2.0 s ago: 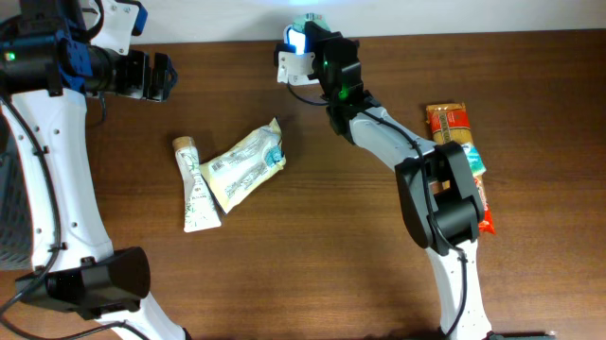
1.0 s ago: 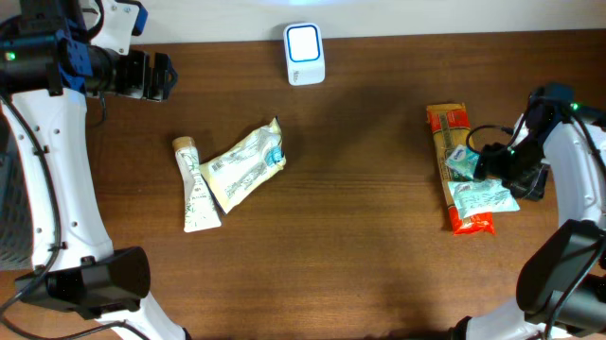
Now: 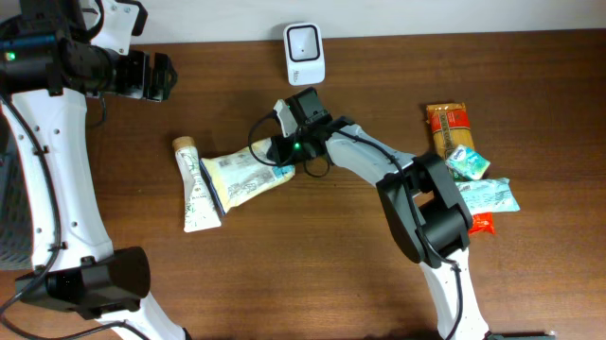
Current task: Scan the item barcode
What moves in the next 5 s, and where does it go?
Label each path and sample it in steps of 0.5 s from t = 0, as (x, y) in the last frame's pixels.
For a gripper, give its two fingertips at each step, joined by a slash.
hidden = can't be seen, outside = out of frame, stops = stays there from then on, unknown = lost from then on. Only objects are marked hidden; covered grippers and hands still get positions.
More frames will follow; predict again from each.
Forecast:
pale yellow snack bag: (247, 175) (302, 194) (312, 167) (332, 76) (336, 17) (326, 10) (355, 53) (395, 105) (419, 137) (412, 137) (412, 137)
white tube with gold cap: (196, 186) (196, 186) (196, 186) (196, 186) (196, 186) (196, 186) (196, 186) (196, 186) (196, 186) (237, 204) (285, 216)
robot's right gripper: (267, 155)/(269, 155) (309, 179)/(333, 165) (317, 177)/(317, 177) (382, 80)/(382, 80) (329, 1)/(329, 1) (327, 0)/outside (467, 106)/(468, 106) (475, 87)/(511, 97) (176, 172)/(201, 156) (258, 206)/(258, 206) (297, 191)/(310, 177)

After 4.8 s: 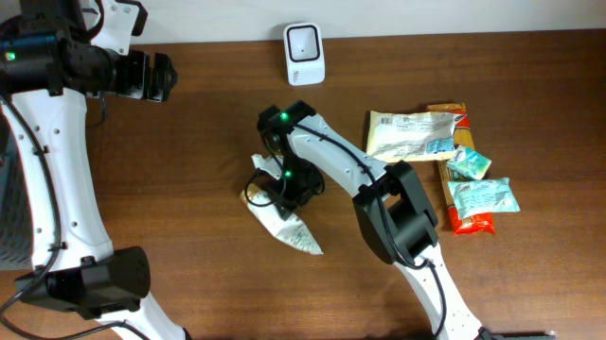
white tube with gold cap: (281, 220) (290, 211) (298, 202) (303, 196) (293, 200) (290, 179) (323, 115) (351, 77) (351, 77) (351, 77) (343, 74)
robot's right gripper: (281, 218)/(296, 206) (287, 201)/(309, 179) (301, 216)/(302, 216) (325, 116)/(359, 100) (306, 202)/(312, 198) (295, 197)/(295, 197) (328, 95)/(328, 95) (342, 27)/(342, 26) (356, 88)/(390, 92) (344, 66)/(375, 66) (345, 82)/(345, 82)

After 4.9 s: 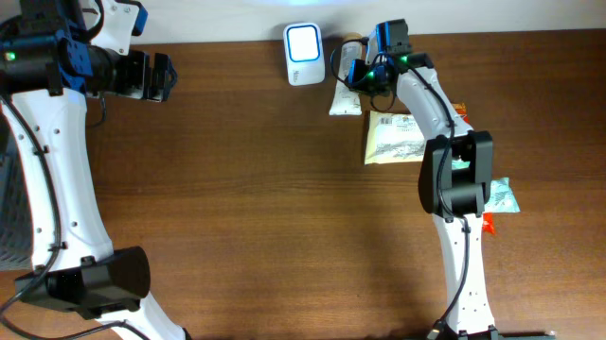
white tube with gold cap: (348, 76) (310, 63) (300, 26) (316, 31) (400, 86) (428, 164) (423, 192) stops
robot's left gripper: (123, 68)/(176, 76) (123, 68)/(176, 76) (123, 68)/(176, 76) (123, 68)/(176, 76) (123, 68)/(176, 76) (123, 68)/(176, 76) (123, 68)/(176, 76) (123, 68)/(176, 76) (123, 68)/(176, 76) (123, 68)/(176, 76) (111, 191)/(171, 199)
robot's right gripper: (345, 81)/(347, 81) (334, 68)/(334, 68) (315, 40)/(315, 39) (326, 41)/(326, 40) (353, 56)/(354, 56) (450, 163)/(485, 169) (456, 148)/(524, 141) (422, 194)/(475, 185) (413, 209)/(462, 201) stops

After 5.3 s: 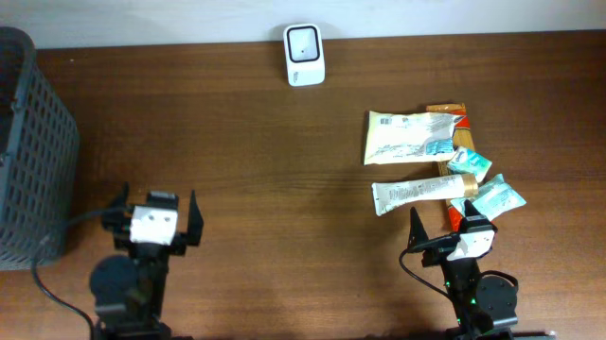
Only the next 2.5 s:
robot's left gripper: (127, 182)/(188, 191) (147, 213)/(200, 218) stops

